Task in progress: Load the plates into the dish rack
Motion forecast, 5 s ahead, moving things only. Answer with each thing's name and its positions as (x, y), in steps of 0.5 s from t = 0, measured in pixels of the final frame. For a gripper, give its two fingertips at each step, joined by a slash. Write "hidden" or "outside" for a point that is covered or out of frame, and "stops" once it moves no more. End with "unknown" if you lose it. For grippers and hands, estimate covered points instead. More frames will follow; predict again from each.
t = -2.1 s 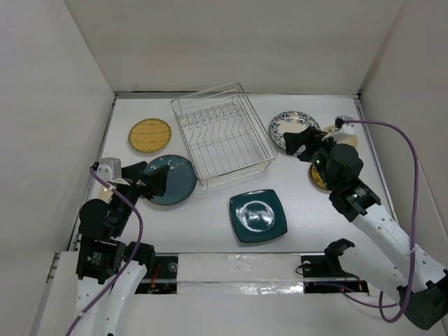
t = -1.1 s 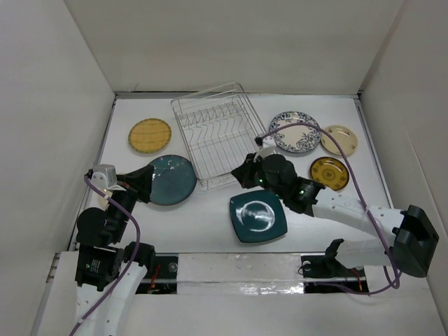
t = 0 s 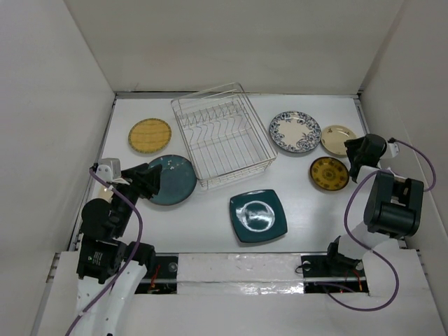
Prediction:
small cream plate: (339, 140) (339, 139) (339, 139) hidden hidden hidden hidden hidden hidden (240, 112) (240, 112)
robot's right gripper: (349, 140)/(352, 150) (352, 150)/(354, 156) (353, 147)/(355, 151) (358, 147)/(358, 147) (327, 85)/(327, 85) (265, 77)/(265, 77) (256, 89)/(256, 89) (249, 103)/(249, 103) (257, 108)/(264, 107) (348, 176)/(352, 183) (344, 180)/(347, 188)

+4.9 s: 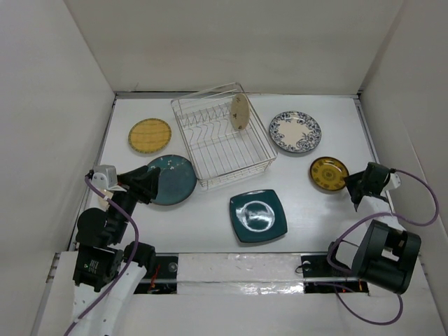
yellow patterned plate with dark rim: (329, 174) (328, 167) (333, 143) hidden hidden hidden hidden (234, 113) stops
square dark teal plate: (258, 216) (258, 216) (258, 216) (258, 216) (258, 216) (258, 216) (258, 216) (258, 216) (253, 218) (237, 227) (227, 212)
robot's right gripper: (348, 178)/(351, 186) (342, 180)/(342, 180) (342, 148)/(342, 148) (257, 79)/(257, 79) (250, 91)/(250, 91) (239, 107)/(239, 107) (261, 115)/(261, 115) (280, 191)/(292, 194) (261, 203)/(267, 205) (248, 214)/(253, 215) (247, 219)/(247, 219)

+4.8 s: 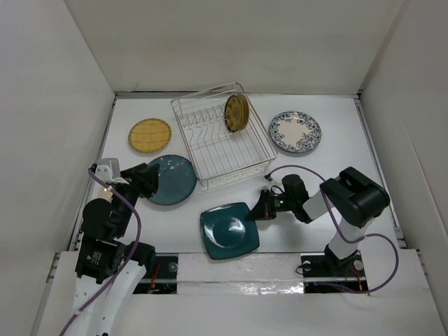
square dark teal plate: (230, 230) (225, 192) (224, 135) (231, 87) (230, 88) (226, 100) (228, 109) stops
blue and white floral plate: (295, 132) (295, 132) (295, 132) (295, 132) (295, 132) (295, 132) (295, 132) (295, 132) (295, 132) (292, 129) (296, 109)
robot's right gripper: (246, 219)/(246, 219) (250, 209)/(250, 209) (243, 123)/(243, 123) (250, 74)/(250, 74) (241, 82)/(241, 82) (233, 103)/(233, 103) (234, 118)/(244, 118) (278, 107)/(278, 107) (317, 140)/(324, 150) (310, 138)/(311, 139) (324, 139)/(324, 139)

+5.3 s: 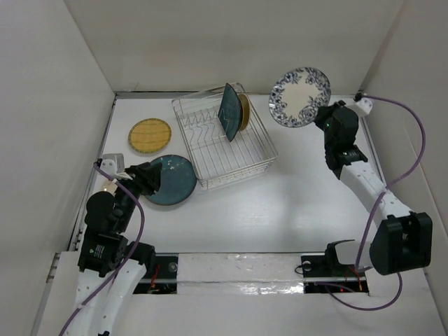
small cream plate: (241, 112) (241, 112) (241, 112) (246, 114) (257, 117) hidden (263, 119) stops
yellow patterned plate with dark rim: (237, 113) (237, 113) (237, 113) (243, 114) (254, 117) hidden (260, 119) stops
square dark teal plate: (230, 112) (230, 112) (230, 112) (236, 114) (246, 117) (252, 118) stops
blue and white floral plate: (300, 97) hidden hidden hidden (240, 118) (242, 117) stops
round blue-teal plate: (170, 180) (170, 180) (170, 180) (170, 180) (170, 180) (170, 180) (170, 180) (170, 180) (170, 180) (169, 179) (179, 186)
wire dish rack: (223, 136) (223, 136) (223, 136) (229, 138) (239, 142) (244, 143) stops
robot's left gripper: (149, 162)/(160, 162) (149, 162)/(159, 162) (149, 162)/(159, 161) (149, 162)/(159, 161) (149, 161)/(160, 161) (150, 161)/(160, 161) (151, 162)/(152, 161) (144, 163)/(150, 163) (141, 165)/(147, 165) (138, 167)/(145, 167) (138, 167)/(144, 167)
robot's right gripper: (320, 107)/(320, 107) (251, 61)/(251, 61) (235, 83)/(235, 83) (228, 103)/(228, 103) (248, 107)/(248, 107) (247, 101)/(266, 98) (191, 150)/(191, 150) (179, 201)/(191, 202) (172, 198)/(180, 204) (175, 199)/(176, 200) (192, 203)/(193, 204)

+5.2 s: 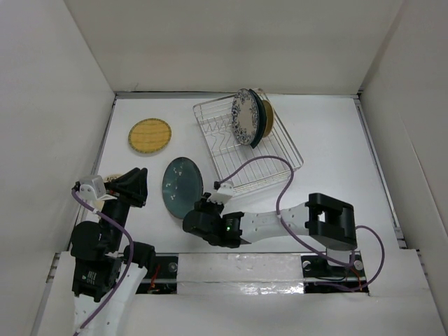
round blue-teal plate: (183, 188) (200, 162) (233, 115) (240, 103) (241, 104) (238, 118) (241, 118) (237, 120) stops
robot's left gripper: (138, 167)/(144, 167) (138, 167)/(145, 167) (145, 164)/(152, 164) (148, 162)/(155, 162) (149, 161)/(156, 161) (148, 160)/(155, 159) (159, 147)/(163, 146) (149, 140)/(157, 135) (130, 144)/(137, 136) (135, 153)/(141, 141) (143, 149)/(145, 141)
robot's right gripper: (196, 201)/(197, 201) (223, 143)/(223, 143) (260, 85)/(261, 85) (250, 77)/(251, 77) (249, 82)/(249, 81) (240, 97)/(241, 97) (246, 97)/(247, 96) (239, 94)/(244, 92) (241, 84)/(251, 81) stops

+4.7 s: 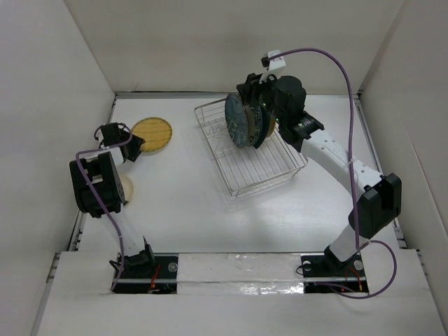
woven bamboo plate: (151, 134) (153, 131) (153, 122) (158, 116) (172, 119) (183, 123) (195, 113) hidden hidden hidden hidden
robot's left gripper: (139, 150)/(143, 141) (145, 148)/(145, 145) (140, 138)/(141, 137) (140, 128)/(141, 126) (149, 127)/(149, 126) (154, 134)/(155, 133) (137, 147)/(152, 142) (152, 158)/(165, 156) (154, 160)/(167, 158) (153, 160)/(166, 158) (154, 156)/(156, 156)
robot's right gripper: (237, 85)/(246, 82) (242, 85)/(252, 82) (236, 87)/(247, 83) (208, 103)/(220, 96) (197, 116)/(209, 110) (195, 119)/(195, 119) (220, 99)/(221, 99) (243, 96)/(243, 96) (239, 108)/(239, 108) (234, 118)/(240, 117) (210, 111)/(210, 111)

